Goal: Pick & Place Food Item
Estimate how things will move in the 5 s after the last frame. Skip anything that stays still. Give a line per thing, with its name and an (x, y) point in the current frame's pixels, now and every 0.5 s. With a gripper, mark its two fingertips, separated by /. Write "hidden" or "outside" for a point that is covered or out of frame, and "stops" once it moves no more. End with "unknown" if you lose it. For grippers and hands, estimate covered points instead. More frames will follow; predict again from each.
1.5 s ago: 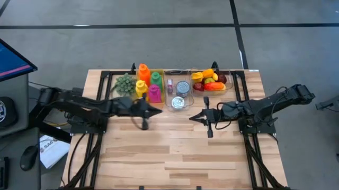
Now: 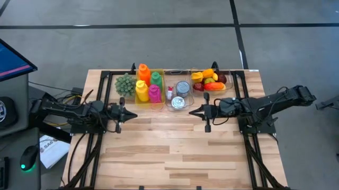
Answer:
robot's left gripper: (138, 115)/(138, 116) (132, 116)/(132, 116) (129, 117)/(129, 117) (132, 119)/(131, 119) (133, 120)/(133, 120) stops
robot's right gripper: (189, 113)/(189, 113) (189, 111)/(189, 110) (195, 106)/(195, 105) (205, 102)/(205, 102) (216, 97)/(216, 96) (226, 97)/(226, 97) (217, 102)/(217, 102) (213, 106)/(213, 106) stops

